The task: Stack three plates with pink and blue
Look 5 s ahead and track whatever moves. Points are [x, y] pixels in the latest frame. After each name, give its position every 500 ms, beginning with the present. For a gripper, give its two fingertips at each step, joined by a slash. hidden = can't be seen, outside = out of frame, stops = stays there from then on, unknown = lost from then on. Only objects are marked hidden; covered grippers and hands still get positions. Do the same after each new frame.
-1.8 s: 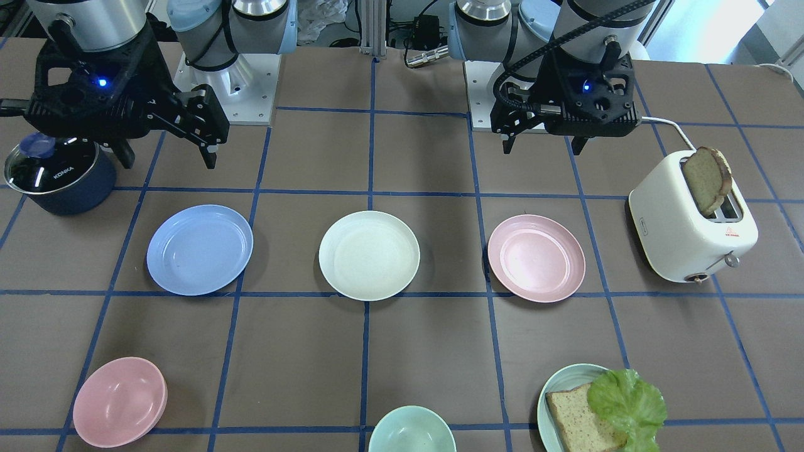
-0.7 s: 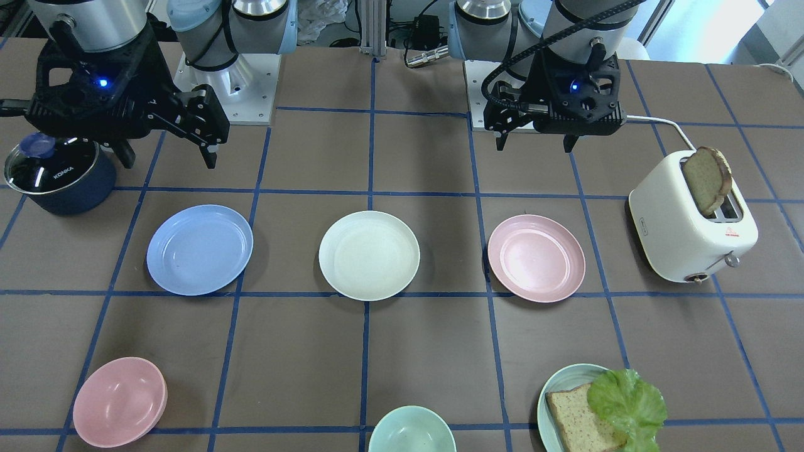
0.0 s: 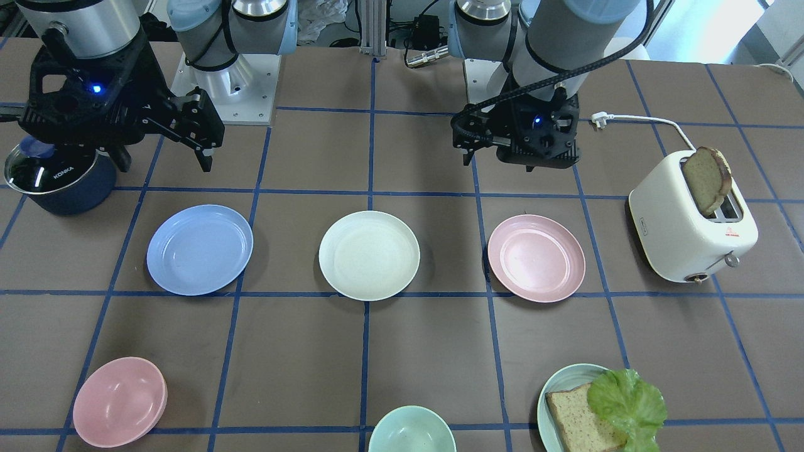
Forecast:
blue plate: [200, 250] [200, 250] [200, 250] [200, 250] [200, 250] [200, 250] [197, 252] [193, 256] [191, 259] [188, 263] [186, 267]
pink plate: [536, 257] [536, 257] [536, 257] [536, 257] [536, 257] [536, 257] [540, 261] [546, 265] [530, 264] [509, 262] [489, 259]
robot's left gripper: [528, 166]/[470, 161] [494, 214]/[447, 210] [506, 229]/[471, 229] [499, 238]/[476, 238] [500, 250]/[477, 251] [504, 261]/[483, 262] [501, 265]/[484, 266] [499, 265]/[497, 265] [504, 263]/[502, 263] [482, 262]/[480, 262] [442, 259]/[440, 259]
robot's right gripper: [207, 168]/[133, 168] [206, 171]/[133, 171] [199, 191]/[134, 191] [199, 225]/[145, 225] [168, 248]/[120, 248] [166, 255]/[123, 256] [165, 255]/[130, 256] [155, 256]/[144, 257] [145, 257]/[143, 258] [134, 262]/[132, 262] [132, 266]/[129, 266]

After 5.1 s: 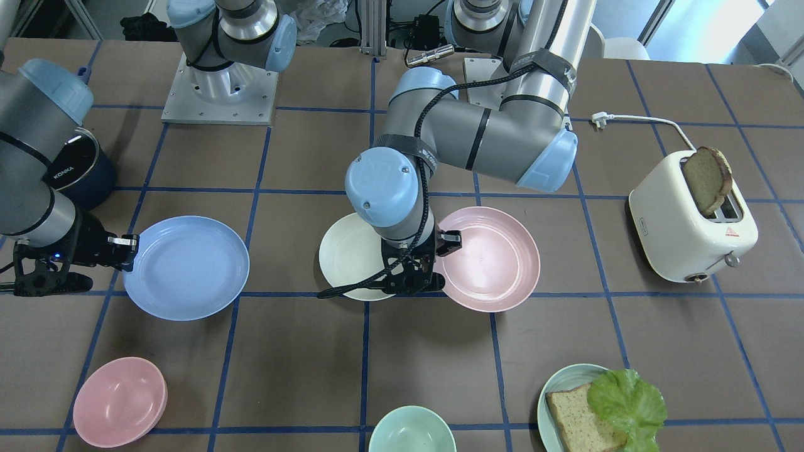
pink plate: [485, 259] [445, 257] [406, 256] [375, 254] [373, 250] [371, 247] [370, 248] [369, 250] stops
robot's left gripper: [429, 257]/[427, 257] [368, 252]/[366, 253] [334, 259]/[332, 260] [331, 252]/[329, 252] [327, 250]/[325, 251] [327, 251]/[325, 252] [327, 253]/[325, 253] [324, 254]/[322, 254] [327, 257]/[325, 258] [326, 260]/[324, 261] [327, 264]/[319, 267]

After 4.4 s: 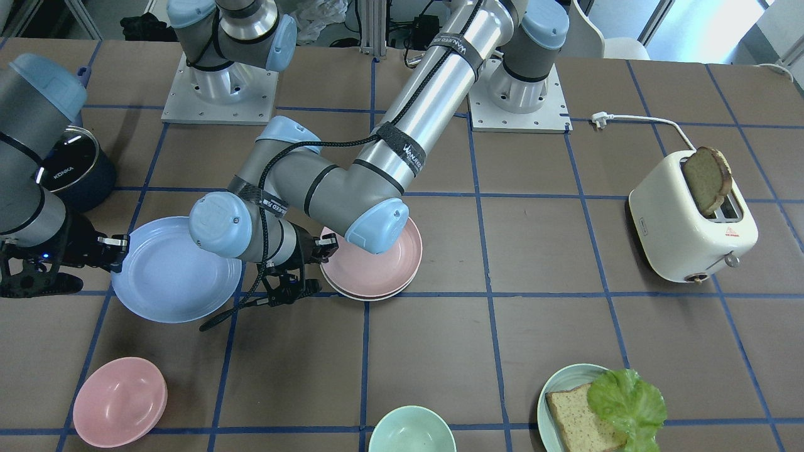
blue plate: [176, 269] [182, 270] [188, 271] [197, 271] [219, 270] [278, 267] [315, 261] [352, 255] [361, 254] [365, 255] [368, 256]
robot's left gripper: [326, 259]/[325, 260] [325, 265]/[322, 266] [335, 253]/[304, 263] [353, 237]/[305, 248] [391, 231]/[336, 242] [443, 220]/[381, 228] [509, 205]/[444, 209] [546, 185]/[479, 186] [551, 166]/[483, 166] [552, 157]/[484, 154] [549, 156]/[483, 152]
robot's right gripper: [121, 267]/[118, 268] [121, 267]/[118, 267] [122, 267]/[119, 267] [143, 267]/[140, 267] [177, 263]/[174, 263] [230, 255]/[228, 255] [287, 243]/[285, 242] [309, 238]/[306, 237] [306, 247]/[292, 246] [249, 264]/[200, 268] [215, 190]/[148, 194]

